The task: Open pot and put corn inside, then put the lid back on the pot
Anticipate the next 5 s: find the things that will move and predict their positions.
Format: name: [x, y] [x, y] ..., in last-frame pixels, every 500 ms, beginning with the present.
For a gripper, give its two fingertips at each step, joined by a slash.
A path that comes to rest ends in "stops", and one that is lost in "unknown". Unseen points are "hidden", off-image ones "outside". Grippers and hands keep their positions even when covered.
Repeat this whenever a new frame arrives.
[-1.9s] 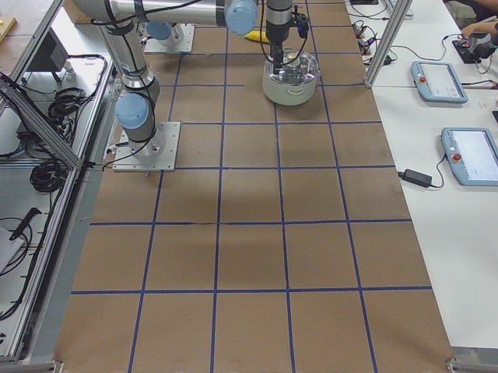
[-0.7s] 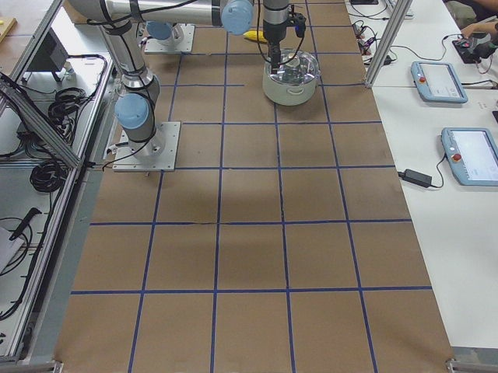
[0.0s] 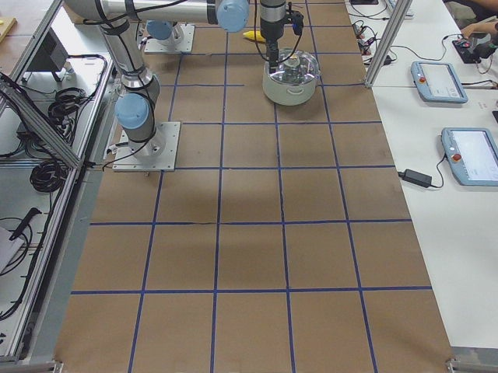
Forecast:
robot's right gripper: [270, 57]/[273, 73] [269, 55]/[273, 71] [270, 54]/[273, 69] [277, 54]/[281, 67] [284, 56]/[288, 69] [286, 53]/[290, 65] [291, 53]/[295, 65] [291, 53]/[296, 65] [290, 53]/[295, 65] [290, 57]/[294, 65] [291, 57]/[294, 64]

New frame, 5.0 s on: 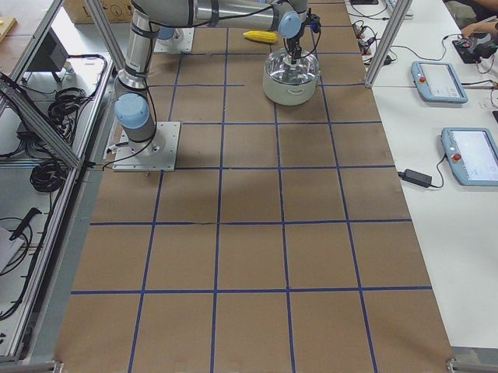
glass pot lid: [292, 66] [295, 67] [298, 67] [296, 69] [292, 70] [289, 70] [288, 68] [283, 66] [279, 64] [271, 64] [268, 64]
robot's left gripper: outside outside outside outside outside/[271, 0] [270, 11]/[267, 19] [262, 23]/[261, 31] [261, 27]/[260, 36] [262, 28]/[262, 37] [263, 30]/[263, 38] [264, 33]/[263, 38]
robot's right gripper: [291, 57]/[294, 64] [294, 54]/[297, 61] [299, 55]/[301, 63] [292, 60]/[293, 69] [289, 61]/[289, 70] [290, 57]/[290, 66] [290, 56]/[290, 65] [287, 53]/[288, 62] [279, 51]/[280, 60] [270, 52]/[271, 61] [269, 51]/[269, 60]

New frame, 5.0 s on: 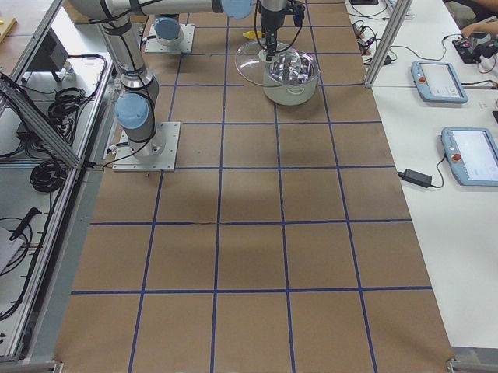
glass pot lid: [268, 64] [267, 65] [266, 67] [265, 69] [265, 71] [264, 73] [264, 76] [263, 79] [267, 78] [272, 76] [276, 75]
yellow corn cob: [260, 37] hidden hidden hidden hidden [284, 38] [288, 51] [291, 64] [292, 69] [292, 72] [292, 75]
robot's left gripper: [264, 33]/[263, 38] [268, 29]/[268, 31] [276, 1]/[276, 3] outside/[279, 1] [283, 19]/[284, 21] [286, 35]/[288, 36] [293, 51]/[294, 52] [294, 56]/[297, 59] [291, 49]/[298, 57] [294, 32]/[295, 40] outside/[286, 5]
robot's right gripper: [269, 51]/[270, 60] [268, 52]/[269, 61] [266, 54]/[268, 63] [266, 56]/[267, 65] [265, 57]/[267, 66] [265, 63]/[266, 71] [263, 69]/[265, 76] [263, 68]/[264, 76] [264, 65]/[266, 73] [266, 63]/[267, 71] [273, 64]/[275, 72]

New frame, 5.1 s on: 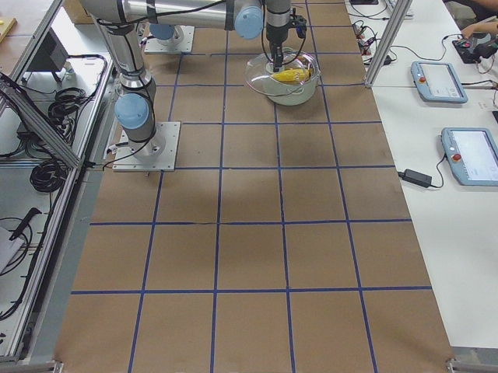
glass pot lid: [277, 75] [283, 70] [288, 66] [292, 63] [293, 62] [293, 62] [293, 63] stops
robot's right gripper: [275, 63]/[277, 71] [285, 55]/[287, 62] [289, 54]/[291, 61] [291, 54]/[292, 61] [292, 52]/[294, 59] [292, 51]/[294, 59] [292, 53]/[293, 61] stops

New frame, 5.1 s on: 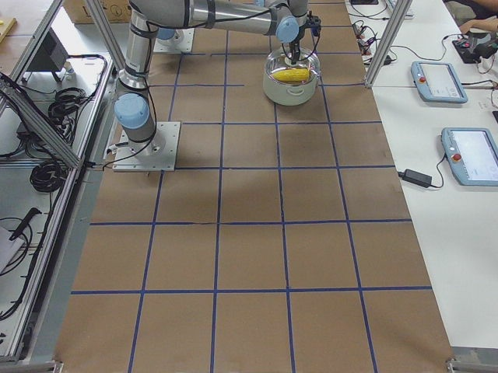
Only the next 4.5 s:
robot's right gripper: [292, 57]/[294, 64] [292, 55]/[294, 65] [293, 50]/[296, 64] [300, 44]/[304, 58] [303, 49]/[309, 65] [298, 53]/[304, 69] [288, 58]/[293, 74] [281, 57]/[286, 73] [278, 56]/[282, 72] [278, 57]/[281, 73]

